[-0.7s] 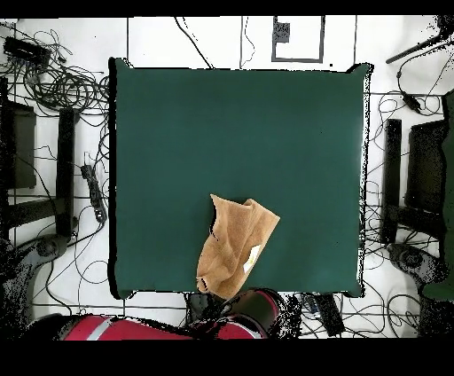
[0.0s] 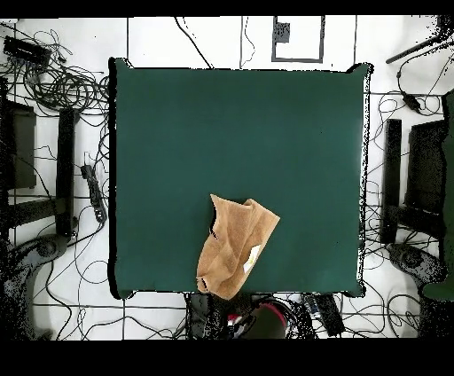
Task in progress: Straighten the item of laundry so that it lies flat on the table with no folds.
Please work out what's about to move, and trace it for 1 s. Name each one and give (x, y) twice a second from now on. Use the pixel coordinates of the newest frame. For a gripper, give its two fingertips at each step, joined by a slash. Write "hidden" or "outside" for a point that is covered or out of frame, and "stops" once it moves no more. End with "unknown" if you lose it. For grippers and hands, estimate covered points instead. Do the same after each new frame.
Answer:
gripper: (242, 310)/(255, 311) (242, 305)/(256, 308) (228, 297)/(241, 299)

